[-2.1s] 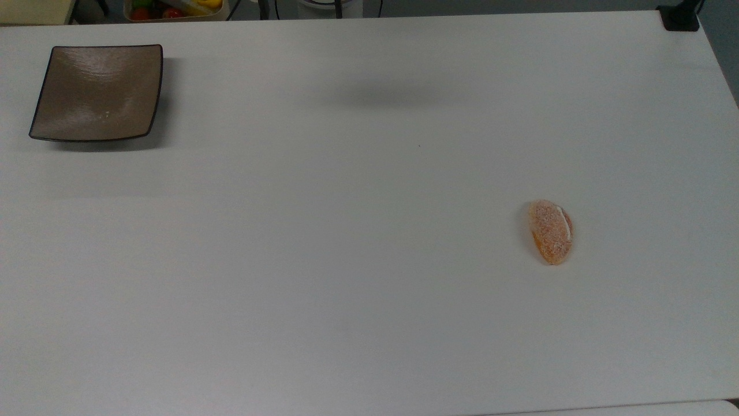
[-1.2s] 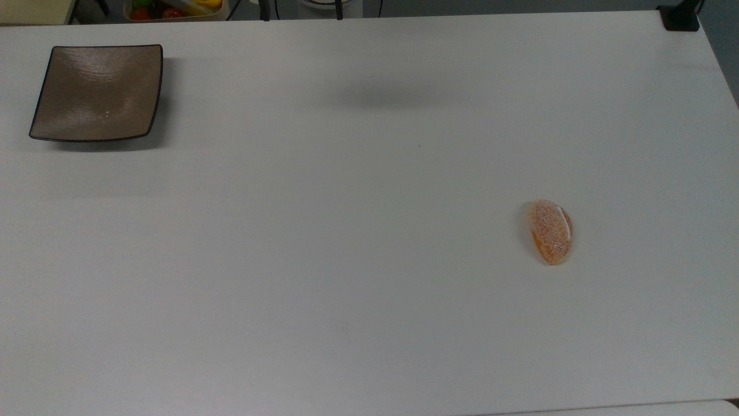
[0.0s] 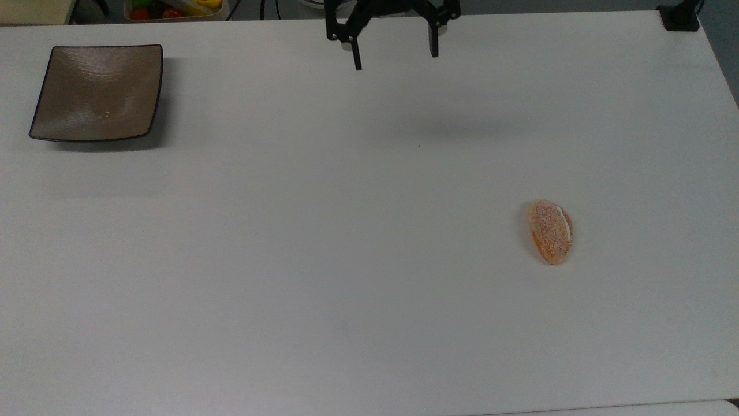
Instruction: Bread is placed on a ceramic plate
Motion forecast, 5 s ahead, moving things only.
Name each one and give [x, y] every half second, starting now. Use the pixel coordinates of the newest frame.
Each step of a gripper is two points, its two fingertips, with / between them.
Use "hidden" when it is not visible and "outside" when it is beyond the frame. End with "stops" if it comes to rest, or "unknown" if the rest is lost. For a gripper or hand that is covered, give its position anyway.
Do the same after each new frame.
oval bread roll: [551, 232] [551, 232] [551, 232] [551, 232] [551, 232] [551, 232] [551, 232] [555, 230] [559, 212] [525, 153] [429, 69]
gripper: [360, 65]/[429, 54] [453, 109]/[523, 100] [510, 163]/[576, 160] [531, 206]/[590, 200] [538, 220]/[592, 213] [534, 228]/[586, 221] [529, 233]/[576, 226] [543, 235]/[561, 232] [556, 221]/[572, 219] [519, 158]/[539, 158] [425, 71]/[447, 68]

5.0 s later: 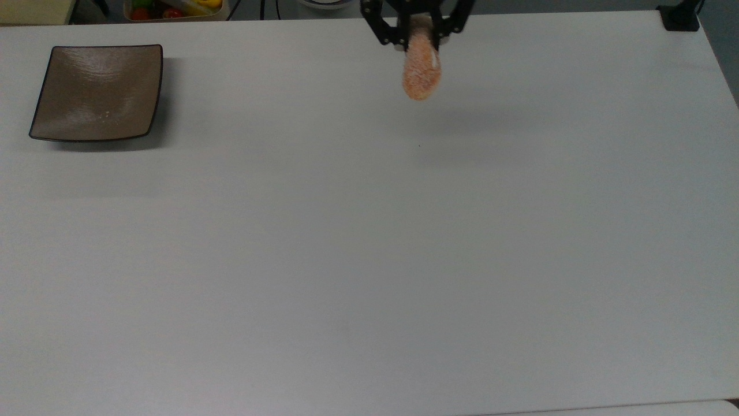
oval bread roll: [421, 62] [287, 23] [176, 34] [105, 64] [100, 87] [107, 100] stops
gripper: [415, 66]/[437, 63] [283, 18]/[304, 12] [153, 16]/[173, 11] [97, 62]/[116, 60] [95, 87]/[114, 87] [93, 98]/[127, 98] [80, 85]/[130, 83] outside outside outside [281, 11]/[346, 6]

